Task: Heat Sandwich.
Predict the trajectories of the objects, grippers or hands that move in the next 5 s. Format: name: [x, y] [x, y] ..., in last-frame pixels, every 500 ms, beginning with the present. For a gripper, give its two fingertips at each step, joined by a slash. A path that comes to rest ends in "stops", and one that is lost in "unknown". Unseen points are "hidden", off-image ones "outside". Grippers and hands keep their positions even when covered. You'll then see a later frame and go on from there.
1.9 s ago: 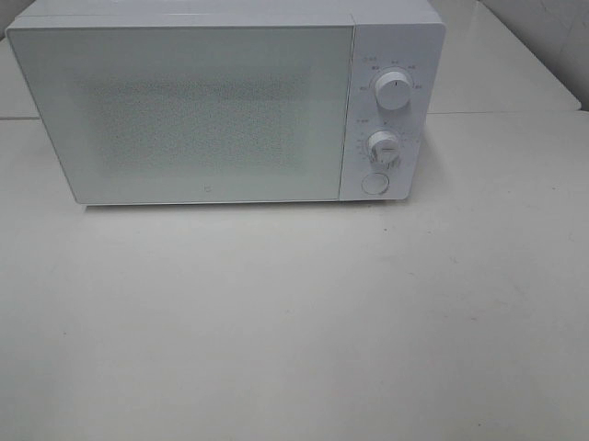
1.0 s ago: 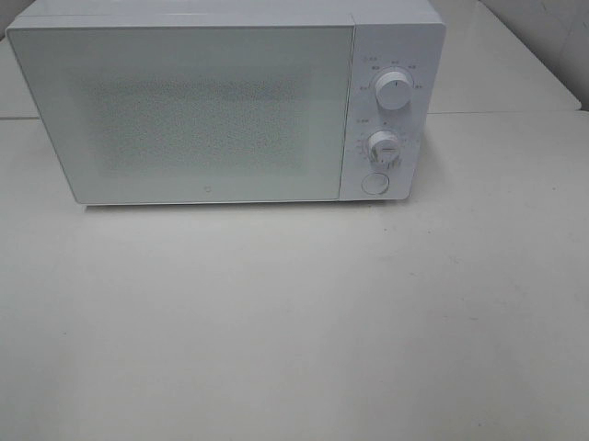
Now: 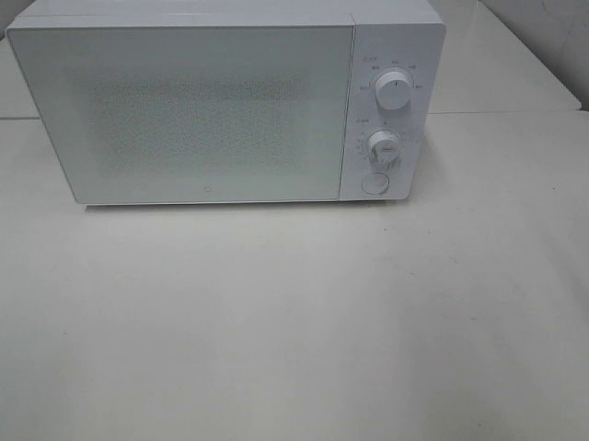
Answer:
black gripper: outside outside [532, 132]/[542, 130] [457, 174]/[467, 172] [412, 202]/[422, 201] [394, 209]/[403, 210] [407, 196]/[418, 226] [423, 200]/[424, 242] [421, 220]/[423, 229] [404, 206]/[405, 213] [386, 192]/[387, 198]

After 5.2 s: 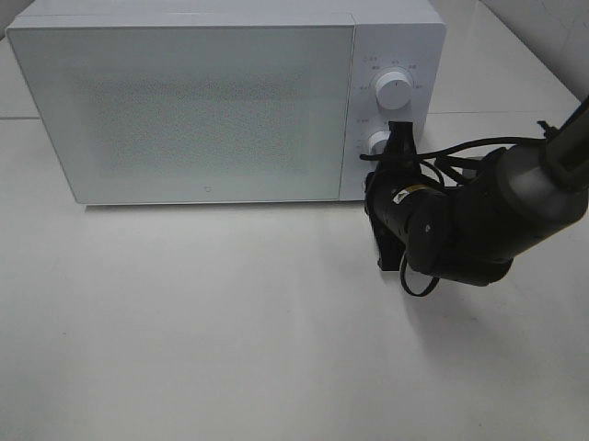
white microwave door: [195, 117] [195, 117] [195, 117] [180, 140] [135, 189] [97, 212] [90, 217] stops
black gripper: [378, 186]/[378, 191] [376, 183]/[376, 189] [374, 182]/[374, 188] [373, 181]/[373, 186] [373, 181]/[373, 186] [373, 181]/[373, 186] [373, 181]/[373, 186] [378, 192]/[379, 199] [374, 215]/[377, 222] [365, 234]/[377, 248] [356, 251]/[378, 274]

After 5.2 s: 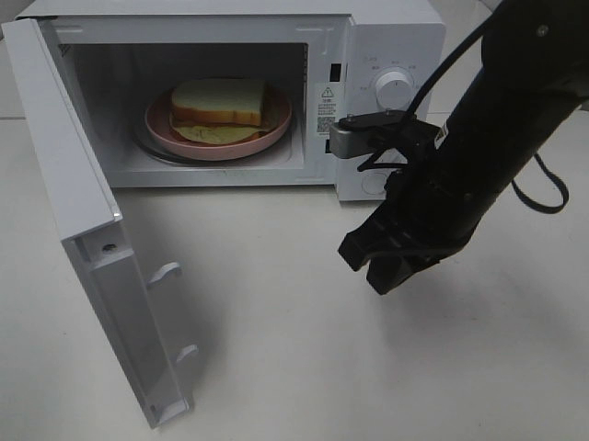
black gripper: [352, 258]/[378, 284] [400, 241]/[435, 253] [426, 237]/[480, 249] [415, 258]/[470, 242] [389, 255]/[442, 246] [347, 230]/[396, 220] [321, 216]/[363, 206] [294, 201]/[327, 190] [264, 187]/[283, 166] [240, 175]/[253, 144] [237, 171]/[246, 137]

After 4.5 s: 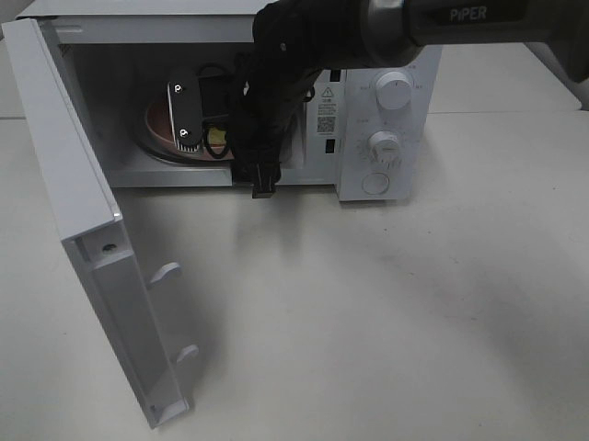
pink plate: [218, 123] [218, 123] [218, 123] [225, 116] [233, 108] [228, 111] [227, 114] [221, 116] [216, 123] [211, 130] [241, 142]
sandwich: [219, 110] [219, 110] [219, 110] [229, 103] [241, 94] [241, 99] [241, 102] [234, 103] [229, 108] [224, 113] [251, 126]
black gripper: [240, 175]/[253, 144] [237, 171]/[246, 137] [236, 166]/[242, 133] [239, 155]/[243, 135] [240, 146]/[241, 137] [239, 151]/[240, 141] [239, 154]/[240, 145] [244, 157]/[245, 148] [250, 164]/[252, 155] [257, 172]/[259, 163] [294, 184]/[296, 175]

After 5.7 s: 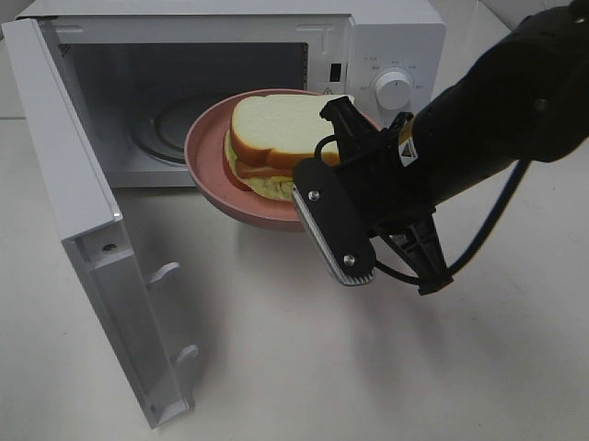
pink plate: [284, 160] [339, 182] [393, 205] [467, 213] [534, 218] [587, 217] [587, 191] [587, 206] [587, 202] [587, 216] [587, 230]
sandwich: [289, 144] [347, 165] [405, 186] [481, 194] [544, 198] [587, 196] [587, 172] hidden [587, 189] [587, 205] [587, 220]
black gripper: [346, 202]/[349, 192] [415, 226]/[417, 215] [483, 249]/[486, 237] [545, 299]/[540, 281] [582, 329]/[572, 308] outside outside [587, 250]/[587, 239] [555, 248]/[560, 239] [544, 258]/[552, 248] [533, 267]/[543, 257]

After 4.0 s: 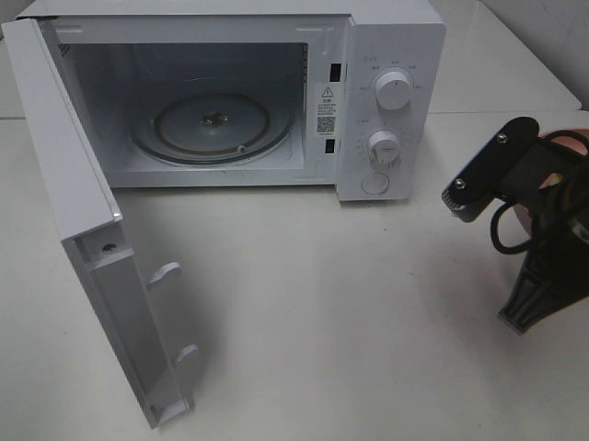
pink plate: [587, 202] [587, 216] [587, 230] [587, 241] [587, 260] [587, 282] stops
sandwich: [587, 189] [587, 205] [587, 220] [587, 232] [587, 251] [587, 271] stops
black gripper: [555, 248]/[560, 239] [544, 258]/[552, 248] [533, 267]/[543, 257] [533, 278]/[544, 266] [526, 294]/[539, 281] [538, 315]/[551, 300] [538, 320]/[558, 302] [526, 314]/[556, 294] [511, 306]/[553, 284] [510, 284]/[550, 263] [539, 266]/[570, 245]

